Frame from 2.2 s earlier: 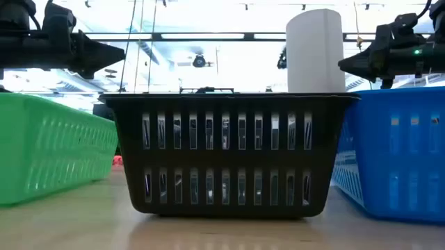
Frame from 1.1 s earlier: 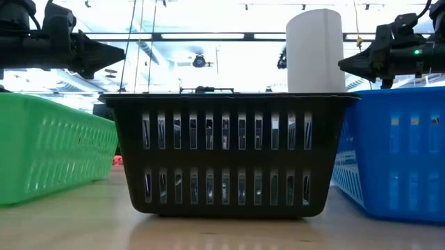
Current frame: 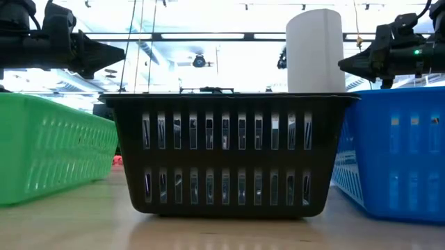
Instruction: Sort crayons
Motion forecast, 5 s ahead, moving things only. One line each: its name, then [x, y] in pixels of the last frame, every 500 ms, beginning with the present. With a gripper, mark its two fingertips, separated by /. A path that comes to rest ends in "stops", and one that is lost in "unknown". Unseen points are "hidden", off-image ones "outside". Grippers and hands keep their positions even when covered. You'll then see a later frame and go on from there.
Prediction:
robot's left gripper: [125, 56]/[124, 53] [125, 56]/[124, 53] [125, 56]/[123, 52] [124, 49]/[122, 44] [128, 31]/[126, 25] [149, 49]/[149, 45] [151, 47]/[150, 42] [150, 59]/[150, 53] [152, 52]/[152, 48] stops
robot's right gripper: [338, 64]/[339, 68] [338, 64]/[339, 68] [338, 63]/[340, 66] [341, 49]/[342, 54] [330, 41]/[331, 46] [301, 49]/[303, 52] [268, 67]/[270, 68] [267, 112]/[267, 112] [288, 146]/[283, 145] [288, 161]/[282, 159] [291, 175]/[286, 173]

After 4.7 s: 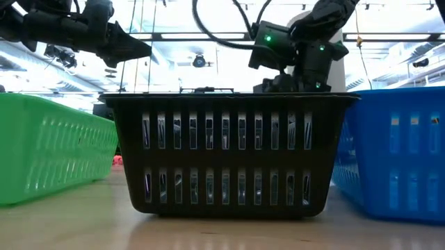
black plastic basket: [228, 153] [228, 153] [228, 153] [228, 153] [228, 153] [228, 153] [228, 153] [228, 153] [207, 153] [196, 153] [196, 153]
black crayon: hidden hidden hidden hidden [238, 83] [228, 52] [224, 37] [238, 79] hidden hidden hidden
robot's left gripper: [152, 52]/[152, 49] [151, 52]/[150, 48] [146, 67]/[145, 63] [133, 80]/[130, 76] [133, 79]/[129, 76] [139, 82]/[134, 80] [142, 89]/[138, 88] [146, 91]/[143, 91] stops
robot's right gripper: [288, 171]/[283, 169] [290, 175]/[289, 174] [289, 163]/[288, 163] [264, 124]/[263, 125] [232, 78]/[231, 80] [224, 40]/[223, 43] [221, 26]/[220, 30] [237, 76]/[236, 79] [244, 106]/[242, 109] [236, 97]/[235, 101] [259, 122]/[258, 122]

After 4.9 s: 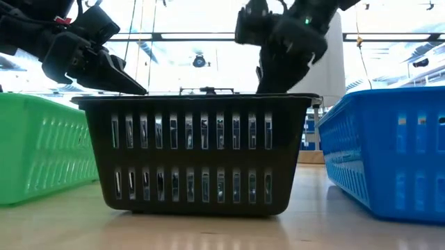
robot's left gripper: [145, 92]/[142, 92] [143, 97]/[139, 97] [142, 99]/[138, 100] [141, 100]/[137, 101] [140, 103]/[135, 104] stops
robot's right gripper: [253, 117]/[253, 118] [266, 120]/[265, 120] [279, 152]/[274, 150] [278, 164]/[273, 161] [279, 168]/[274, 165] [287, 172]/[282, 169] [293, 174]/[291, 173] [293, 167]/[293, 167] [256, 120]/[256, 121] [239, 80]/[238, 81] [232, 41]/[232, 43]

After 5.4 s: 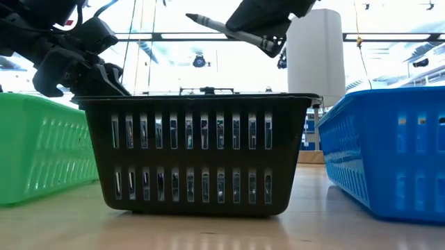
black crayon: [233, 31] [224, 44] [218, 54] hidden hidden hidden hidden hidden hidden hidden hidden
robot's right gripper: [229, 30]/[229, 33] [212, 47]/[211, 49] [215, 60]/[215, 62] [216, 103]/[215, 104] [214, 110]/[213, 114] [211, 82]/[211, 88] [218, 81]/[218, 84] [232, 107]/[232, 107] [273, 149]/[271, 147] [275, 164]/[273, 161] [281, 173]/[280, 172]

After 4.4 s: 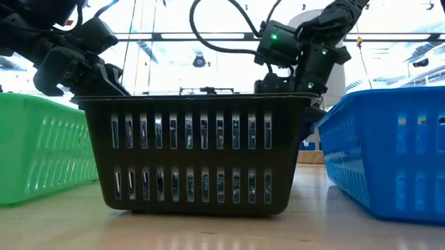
black crayon: hidden hidden hidden hidden [219, 80] [210, 92] hidden hidden hidden hidden hidden
robot's left gripper: [138, 105]/[134, 106] [138, 105]/[134, 106] [138, 105]/[134, 106] [138, 105]/[134, 106] [140, 103]/[136, 103] [140, 102]/[137, 103] [140, 103]/[136, 103] [140, 103]/[136, 103] [141, 100]/[138, 100] [160, 119]/[160, 118] [181, 135]/[184, 135]
robot's right gripper: [275, 162]/[273, 159] [280, 173]/[279, 171] [283, 168]/[283, 168] [253, 113]/[253, 114] [219, 75]/[218, 77] [211, 96]/[211, 98] [221, 109]/[220, 111] [227, 117]/[225, 121] [229, 111]/[228, 114] [248, 121]/[248, 121] [259, 131]/[259, 129]

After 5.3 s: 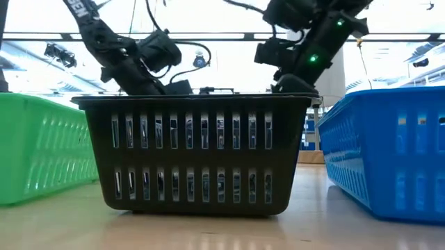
red crayon: hidden hidden hidden hidden hidden hidden hidden [165, 69] [106, 65] hidden hidden
robot's left gripper: [190, 146]/[194, 146] [201, 161]/[206, 161] [208, 146]/[214, 145] [201, 157]/[207, 157] [200, 167]/[204, 168] [200, 161]/[200, 161] [210, 111]/[210, 111] [196, 76]/[196, 75] [117, 70]/[118, 70] [46, 116]/[46, 116] [45, 128]/[50, 125]
robot's right gripper: [262, 127]/[262, 125] [258, 95]/[259, 95] [273, 106]/[273, 105] [268, 94]/[268, 94] [266, 90]/[266, 91] [267, 93]/[267, 93] [268, 95]/[268, 95] [269, 96]/[268, 96] [268, 94]/[267, 94] [265, 88]/[265, 87] [263, 83]/[262, 82]

